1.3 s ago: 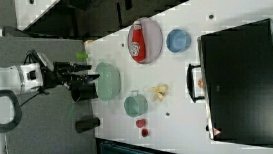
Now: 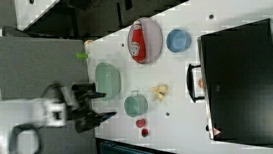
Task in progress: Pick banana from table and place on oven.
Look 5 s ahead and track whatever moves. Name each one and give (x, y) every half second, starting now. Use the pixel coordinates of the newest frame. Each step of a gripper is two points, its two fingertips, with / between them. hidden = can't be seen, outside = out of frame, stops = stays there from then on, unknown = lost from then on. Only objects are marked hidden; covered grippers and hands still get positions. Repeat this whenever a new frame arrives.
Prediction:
peeled yellow banana: (160, 91) (160, 91) (160, 91) (158, 92) (152, 90) (144, 85) (147, 86) (154, 88) (162, 90) (189, 90) (221, 89)
black robot gripper: (106, 95)/(117, 113) (125, 92)/(135, 108) (143, 90)/(152, 103) (153, 91)/(161, 100) (149, 91)/(156, 97) (140, 87)/(145, 91) (143, 87)/(148, 93) (150, 90)/(155, 97) (156, 92)/(163, 101) (183, 92)/(191, 102) (214, 92)/(222, 103)

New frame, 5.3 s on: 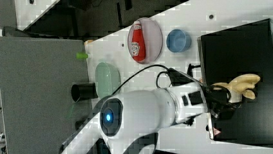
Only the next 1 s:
black robot gripper: (232, 92)/(240, 104) (172, 84)/(188, 96) (117, 76)/(140, 89)

